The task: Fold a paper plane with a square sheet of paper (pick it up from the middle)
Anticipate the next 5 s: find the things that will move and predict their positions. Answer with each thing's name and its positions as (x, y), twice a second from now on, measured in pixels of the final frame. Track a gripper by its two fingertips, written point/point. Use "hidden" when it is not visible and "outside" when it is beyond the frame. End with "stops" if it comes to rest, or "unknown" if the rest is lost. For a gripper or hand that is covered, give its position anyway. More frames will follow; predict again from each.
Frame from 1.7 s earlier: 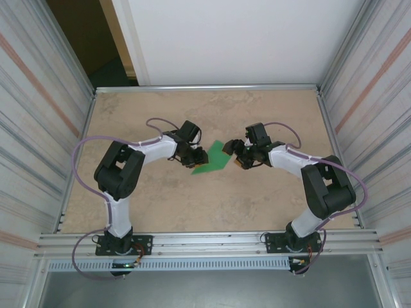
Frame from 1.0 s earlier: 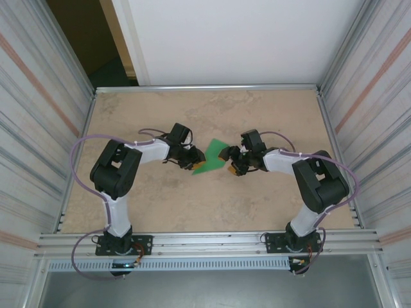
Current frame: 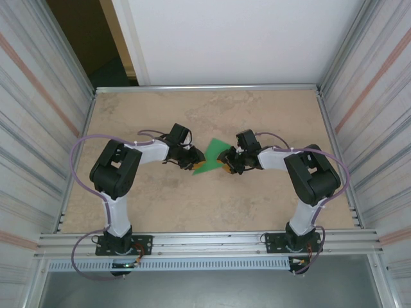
green folded paper: (213, 157) (213, 156) (213, 156) (213, 155) (217, 152) (221, 150) (223, 150) (225, 150) (226, 150) (228, 153) (230, 156)
robot's left gripper: (201, 165)/(205, 163) (201, 165)/(205, 162) (201, 165)/(205, 162) (201, 165)/(205, 161) (197, 154)/(205, 150) (209, 155)/(219, 161) (216, 157)/(223, 166) (218, 160)/(223, 168) (220, 158)/(223, 163) (220, 160)/(222, 163) (221, 164)/(223, 166)
robot's right gripper: (218, 161)/(223, 166) (218, 160)/(223, 165) (220, 162)/(223, 166) (221, 162)/(221, 162) (225, 157)/(225, 157) (230, 153)/(230, 153) (231, 152)/(231, 153) (231, 151)/(232, 151) (231, 152)/(231, 153) (231, 150)/(234, 155) (236, 144)/(242, 155)

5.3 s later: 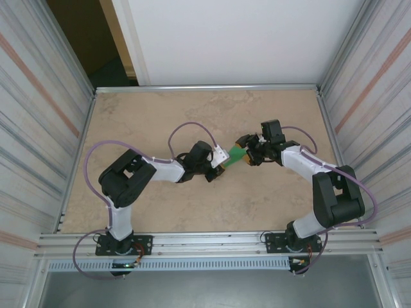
robot's right gripper: (237, 145)/(243, 156) (237, 152)/(244, 163) (231, 155)/(239, 167) (231, 162)/(235, 168) (233, 165)/(233, 166) (233, 165)/(234, 165) (233, 163)/(235, 166) (239, 151)/(247, 164) (245, 150)/(253, 163) (241, 155)/(251, 165) (230, 157)/(242, 165)

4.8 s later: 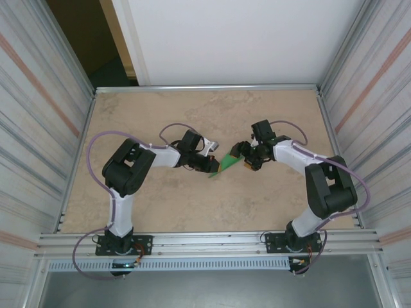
robot's right gripper: (232, 155)/(244, 164) (230, 161)/(241, 167) (229, 161)/(241, 167) (229, 162)/(242, 167) (233, 158)/(244, 164) (224, 156)/(227, 157) (221, 155)/(223, 157) (222, 158)/(225, 159) (223, 159)/(225, 161) (225, 157)/(228, 158) (224, 160)/(225, 160)

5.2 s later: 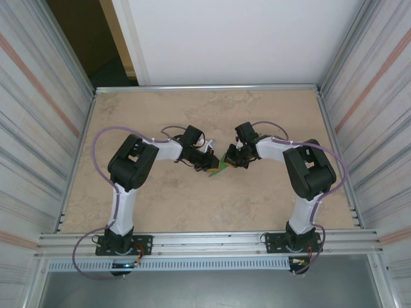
robot's left gripper: (219, 169)/(220, 169) (219, 169)/(220, 169) (208, 165)/(212, 164) (222, 167)/(223, 167) (220, 170)/(221, 170) stops

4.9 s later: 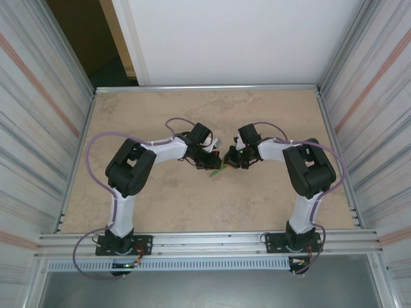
green folded paper: (230, 160) (230, 160) (229, 160) (223, 160) stops
robot's left gripper: (220, 169)/(221, 169) (218, 172)/(218, 172) (212, 175)/(212, 175) (206, 171)/(206, 171) (213, 171)/(213, 171) (212, 172)/(212, 172) (212, 172)/(212, 172) (212, 172)/(212, 172) (218, 163)/(218, 163) (220, 166)/(220, 166) (219, 167)/(219, 167)
robot's right gripper: (225, 163)/(225, 164) (225, 164)/(225, 164) (224, 163)/(224, 163) (219, 165)/(219, 165) (216, 166)/(217, 166) (223, 157)/(225, 158) (228, 154)/(230, 155) (230, 156)/(232, 156) (230, 156)/(230, 156) (229, 155)/(229, 155) (221, 157)/(222, 157)

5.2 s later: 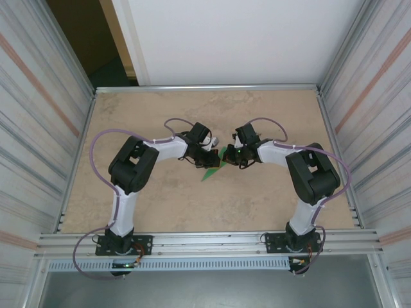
green folded paper: (221, 160) (221, 160) (221, 160) (221, 160) (220, 160) (220, 160) (220, 160) (220, 160) (216, 159) (206, 156) (197, 153)
robot's left gripper: (219, 167)/(219, 167) (220, 167)/(220, 167) (219, 167)/(219, 167) (219, 167)/(219, 167) (219, 167)/(219, 167) (201, 146)/(209, 144) (164, 151)/(181, 147) (159, 153)/(178, 150) (160, 154)/(178, 151) (153, 151)/(172, 146) (152, 154)/(165, 144)
robot's right gripper: (224, 159)/(224, 159) (223, 162)/(224, 162) (240, 152)/(241, 153) (229, 153)/(229, 154) (242, 150)/(243, 150) (236, 145)/(244, 148) (218, 150)/(232, 157) (217, 159)/(229, 165) (221, 161)/(227, 164) (223, 154)/(224, 155) (200, 141)/(200, 141)

